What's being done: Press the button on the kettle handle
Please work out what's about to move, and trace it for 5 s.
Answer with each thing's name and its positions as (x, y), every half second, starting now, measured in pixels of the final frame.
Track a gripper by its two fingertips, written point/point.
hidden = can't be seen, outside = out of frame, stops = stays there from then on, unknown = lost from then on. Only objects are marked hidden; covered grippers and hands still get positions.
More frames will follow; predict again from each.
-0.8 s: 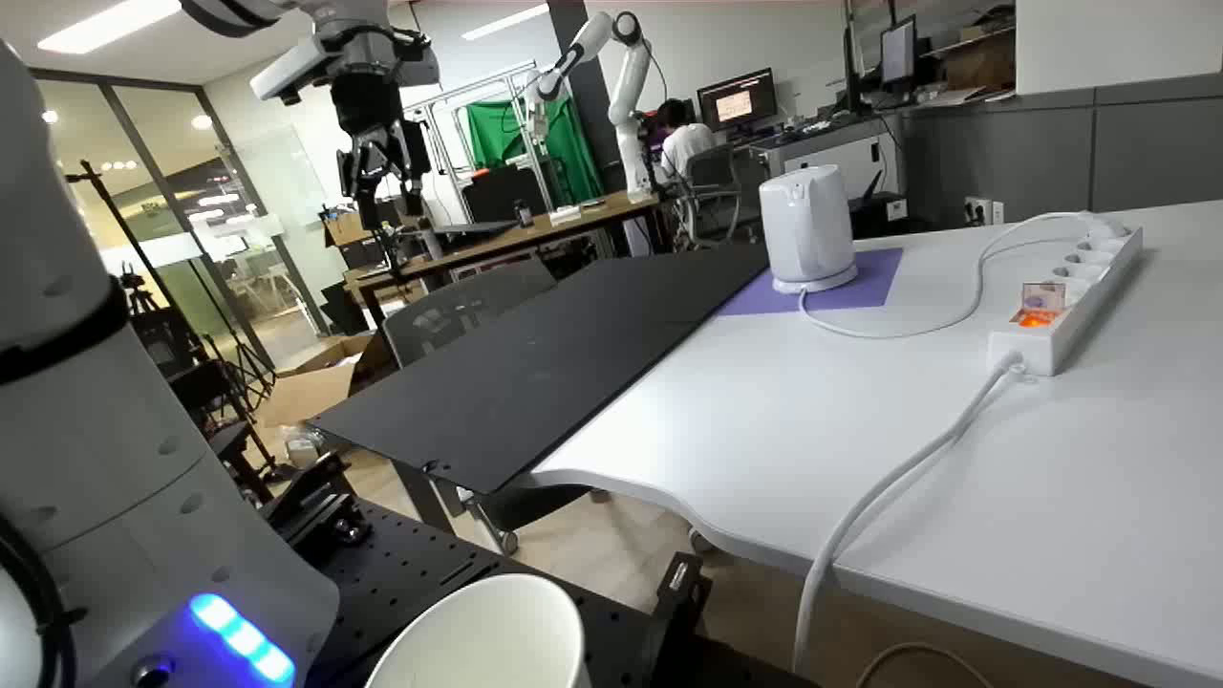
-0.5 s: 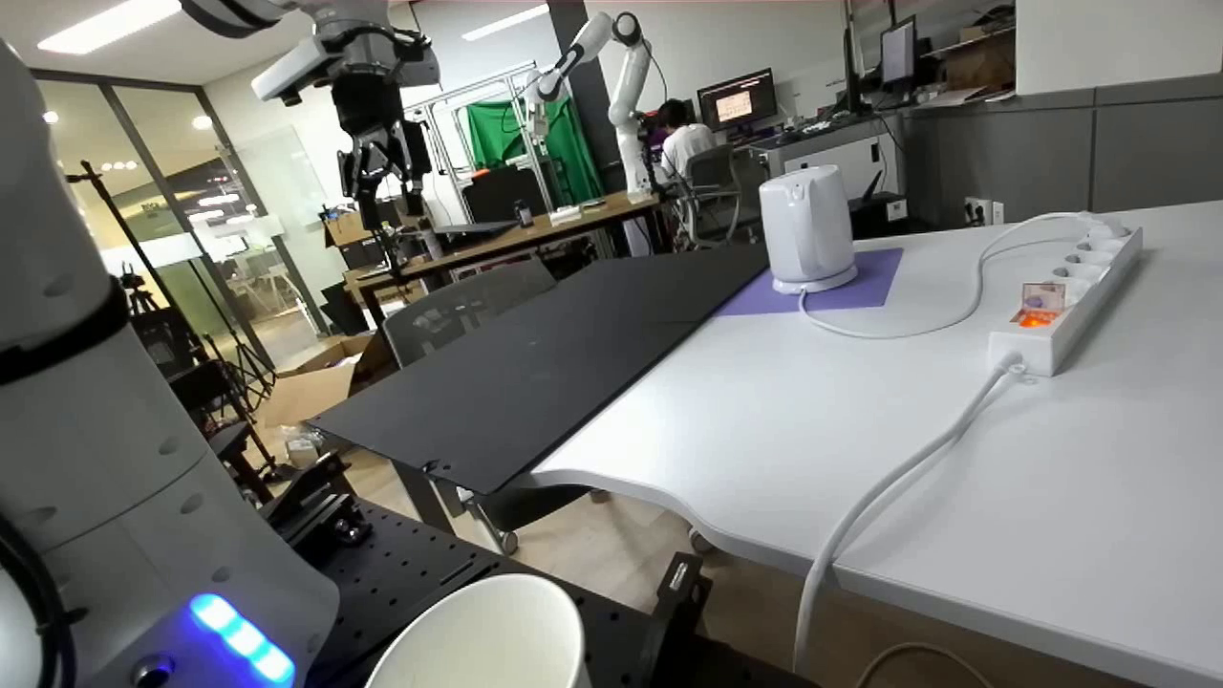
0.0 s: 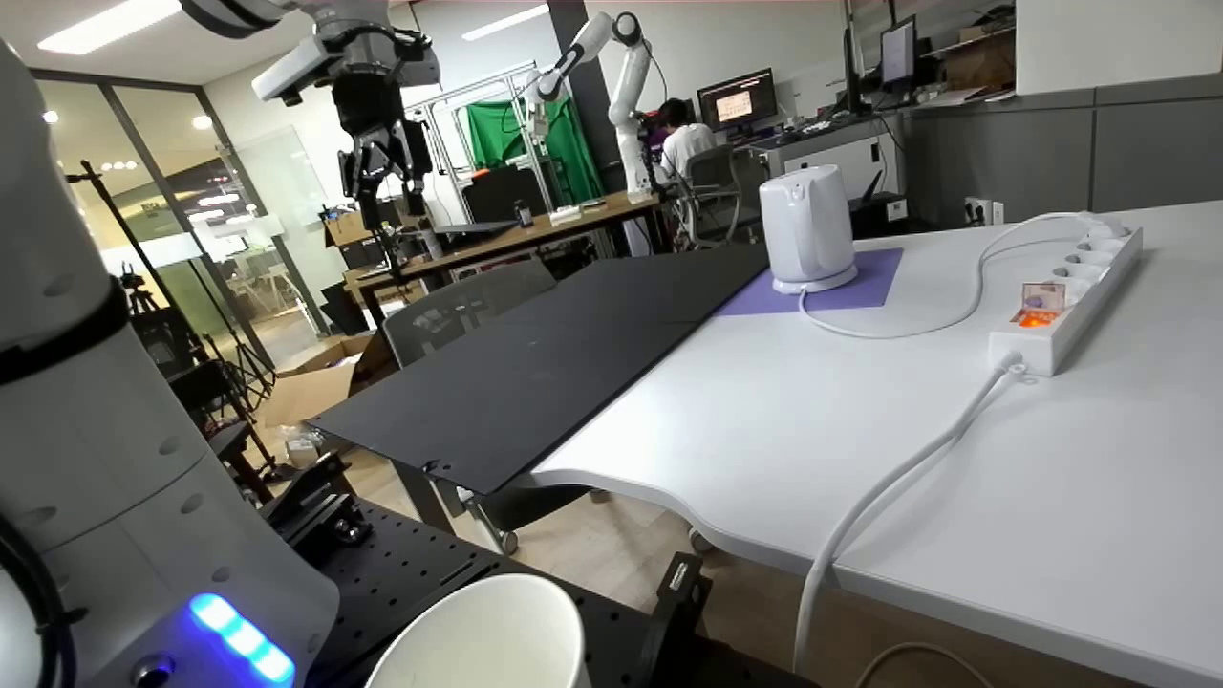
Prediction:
gripper: (418, 214)/(377, 227) (526, 157)/(483, 187) (635, 120)/(611, 139) (641, 126)/(633, 133) (641, 126)/(633, 132) (692, 126)/(692, 126) (766, 136)/(765, 136) (771, 168)/(770, 168) (771, 171)/(771, 171) (796, 151)/(796, 151) (793, 153)/(793, 154)

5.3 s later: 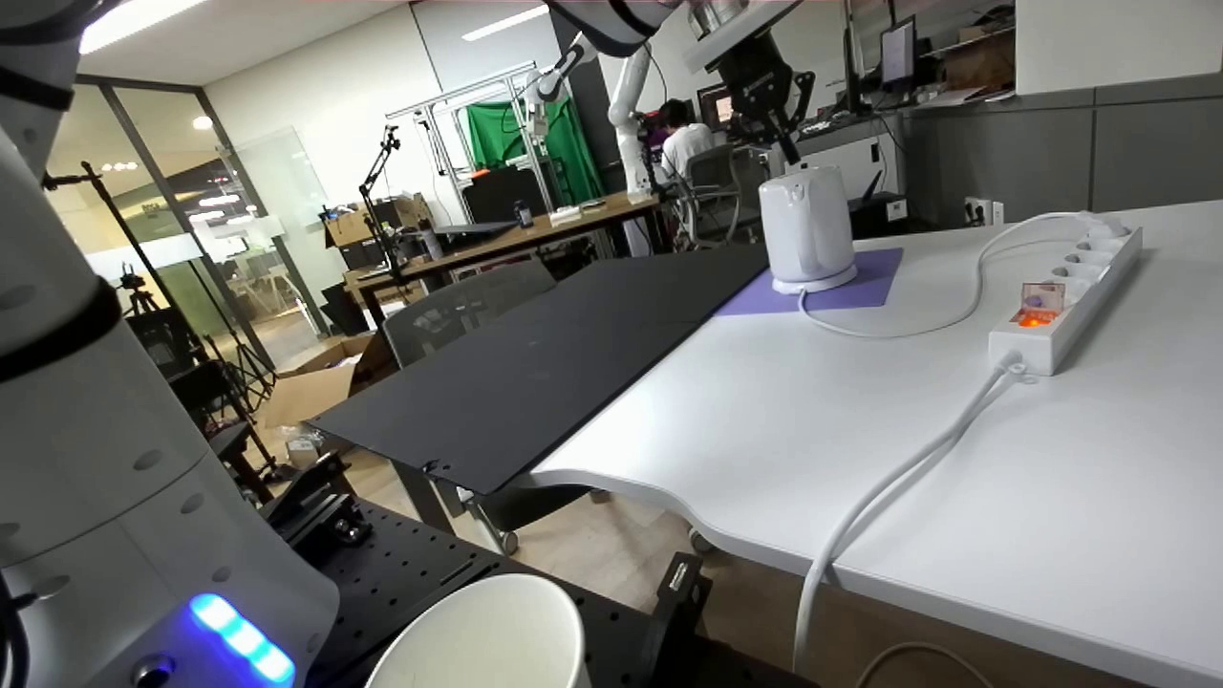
gripper: (796, 161)/(796, 161) (801, 178)/(801, 179) (795, 186)/(794, 186) (801, 194)/(800, 194) (806, 200)/(806, 200) (805, 196)/(805, 196) (802, 185)/(802, 185) (804, 185)/(804, 185) (806, 191)/(806, 191) (807, 192)/(807, 192) (804, 158)/(804, 158)

